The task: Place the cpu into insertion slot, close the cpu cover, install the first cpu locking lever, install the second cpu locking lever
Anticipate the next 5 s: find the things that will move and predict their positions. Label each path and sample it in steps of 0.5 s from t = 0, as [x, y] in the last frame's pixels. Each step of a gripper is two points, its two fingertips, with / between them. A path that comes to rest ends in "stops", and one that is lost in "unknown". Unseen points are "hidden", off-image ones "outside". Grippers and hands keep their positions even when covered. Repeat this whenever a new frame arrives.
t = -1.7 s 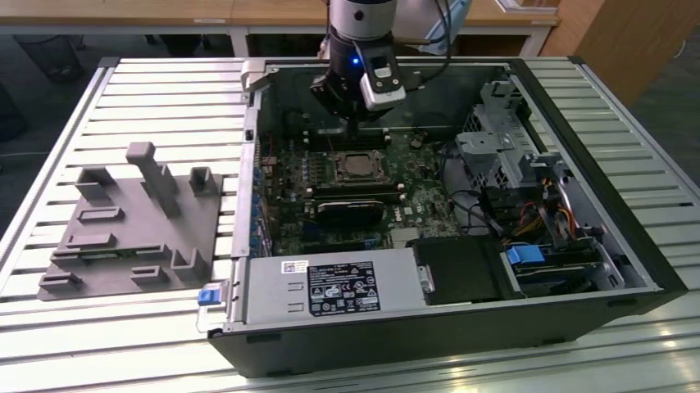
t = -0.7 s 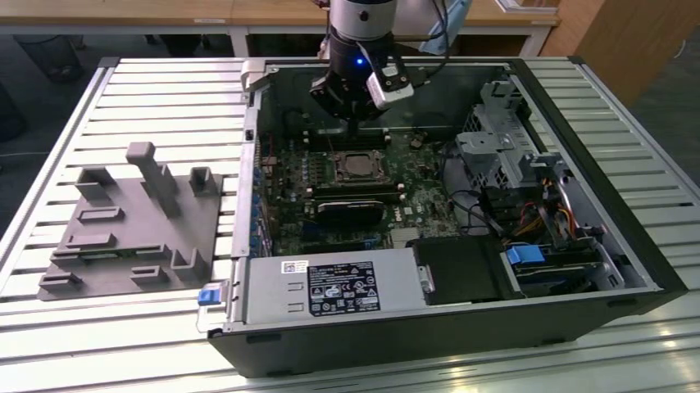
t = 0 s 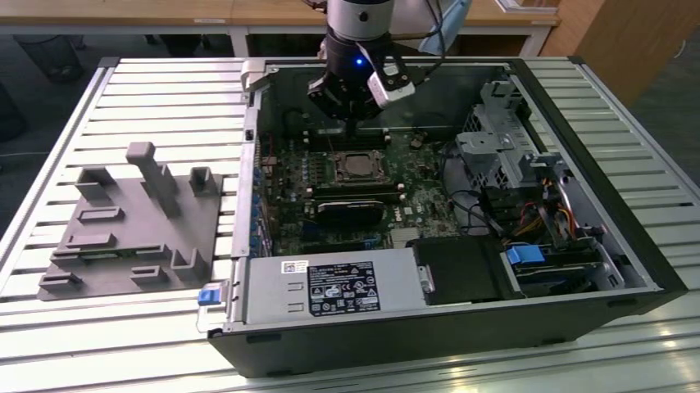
gripper: [350, 145]/[350, 145] [343, 145]/[342, 145] [337, 146]/[337, 146] [330, 146]/[329, 146] [323, 146]/[322, 146] [320, 144]/[320, 144] [319, 143]/[319, 143] [318, 141]/[318, 141] [319, 140]/[319, 140] [323, 139]/[322, 139] [326, 139]/[325, 140]

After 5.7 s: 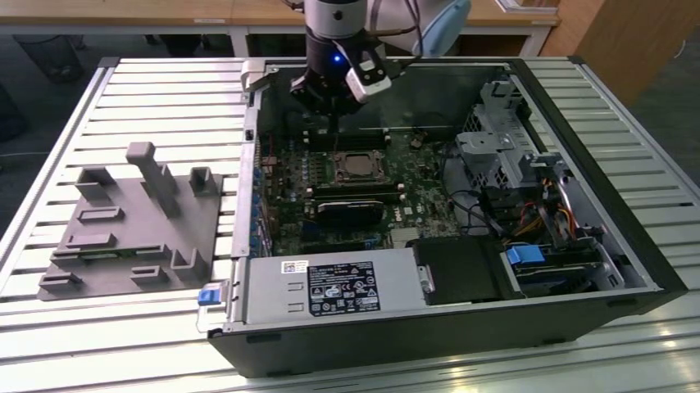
metal cpu locking lever: [336, 140] [348, 142] [353, 144] stops
gripper: [334, 139]/[334, 139] [343, 139]/[342, 139] [345, 139]/[344, 139] [345, 140]/[345, 140] [347, 140]/[347, 141] [349, 142]/[348, 142] [353, 143]/[353, 143] [356, 143]/[356, 143] stops

